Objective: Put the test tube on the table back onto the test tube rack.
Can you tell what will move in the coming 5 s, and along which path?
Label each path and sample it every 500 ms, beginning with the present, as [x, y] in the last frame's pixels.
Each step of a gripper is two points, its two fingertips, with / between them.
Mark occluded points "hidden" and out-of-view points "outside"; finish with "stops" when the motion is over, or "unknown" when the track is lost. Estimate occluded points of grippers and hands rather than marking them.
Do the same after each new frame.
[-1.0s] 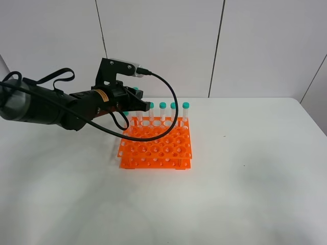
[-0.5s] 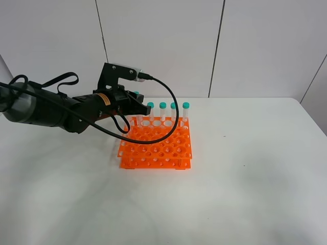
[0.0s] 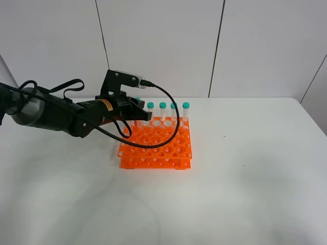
clear test tube with green cap: [139, 117] [140, 119] [141, 122] [139, 122] [138, 126] stops
black robot gripper: [150, 116]/[144, 105] [151, 118]/[145, 106] [151, 122]/[145, 111] [149, 122]/[143, 111] [148, 125]/[142, 114] [148, 127]/[142, 115] [148, 128]/[142, 117] [147, 121]/[144, 110] [145, 106]/[143, 94] [110, 108]/[106, 96] [75, 110]/[69, 98]

